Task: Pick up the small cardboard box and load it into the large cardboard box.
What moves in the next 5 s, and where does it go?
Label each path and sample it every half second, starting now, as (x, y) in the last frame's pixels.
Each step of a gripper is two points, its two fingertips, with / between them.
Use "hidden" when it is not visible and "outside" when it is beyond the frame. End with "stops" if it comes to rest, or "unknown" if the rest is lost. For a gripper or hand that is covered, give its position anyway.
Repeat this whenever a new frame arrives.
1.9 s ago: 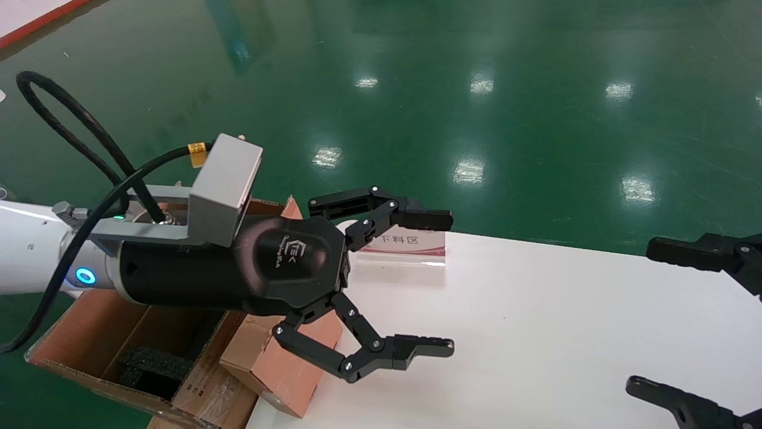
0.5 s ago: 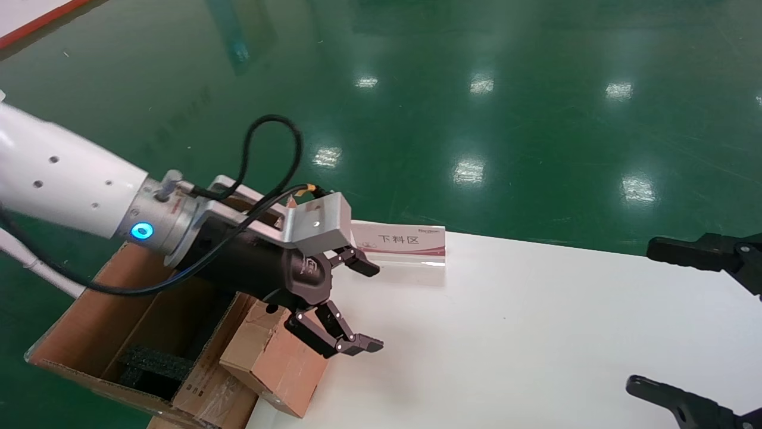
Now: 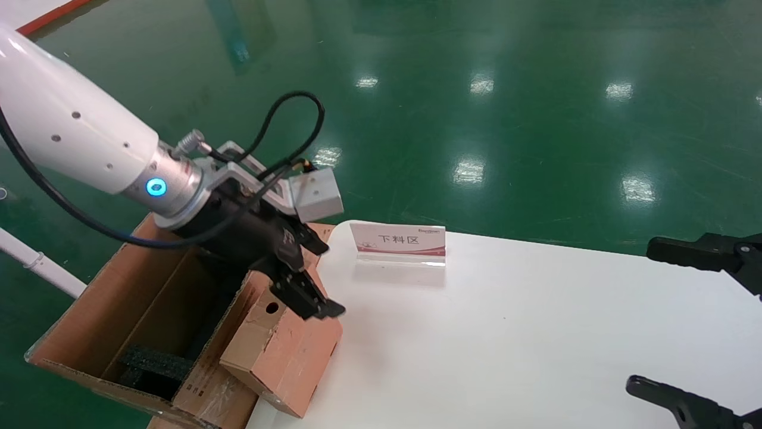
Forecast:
small cardboard box: (285, 338) (285, 338) (285, 338) (285, 338) (285, 338) (285, 338) (285, 338) (282, 337) (281, 336) (302, 313) (291, 183)
robot's left gripper: (348, 312)/(342, 258) (320, 301)/(310, 250) (299, 319)/(287, 268) (289, 337)/(276, 287) (287, 346)/(274, 296) (291, 346)/(278, 298) (290, 346)/(277, 298) (289, 343)/(279, 302) (288, 335)/(282, 313) (302, 310)/(300, 304) (298, 160)/(296, 157)

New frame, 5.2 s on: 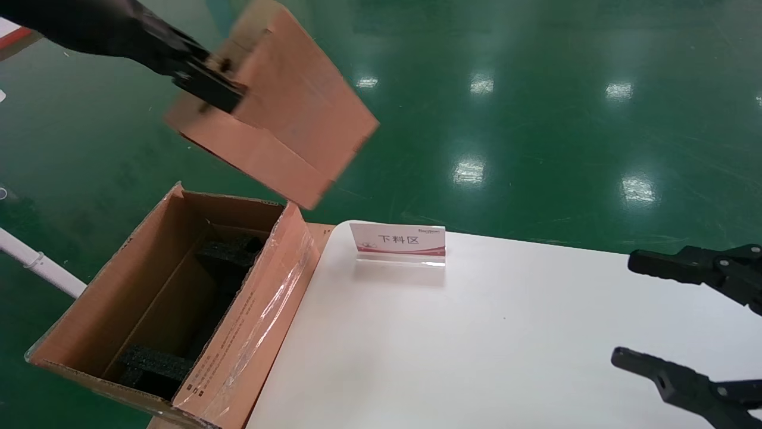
small cardboard box: (274, 105) (148, 163) (125, 254) (133, 286) (129, 290) (131, 284) (134, 278) (138, 276) (145, 277) (151, 277) (154, 285)
robot's left gripper: (258, 117)/(256, 113) (160, 159)/(158, 156) (136, 232)/(134, 230) (140, 266)/(138, 264) (133, 270)/(131, 268) (133, 261)/(130, 259) (136, 258)/(133, 255) (140, 262)/(138, 260) (146, 260)/(144, 258) (154, 257)/(151, 255) (152, 265)/(150, 263)

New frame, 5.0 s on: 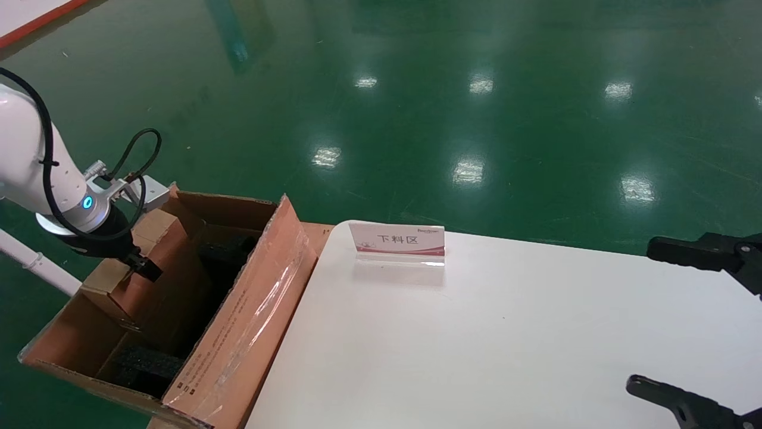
small cardboard box: (154, 285) (151, 287) (152, 291) (176, 312) (199, 334) stops
robot's left gripper: (152, 265)/(150, 263) (150, 268)/(147, 266) (153, 271)/(144, 264) (161, 270)/(138, 251) (215, 225)/(186, 196) (278, 211)/(251, 175) (337, 239)/(318, 197) (407, 284)/(394, 228) (460, 327)/(455, 249) (467, 354)/(469, 245) (448, 359)/(453, 235)

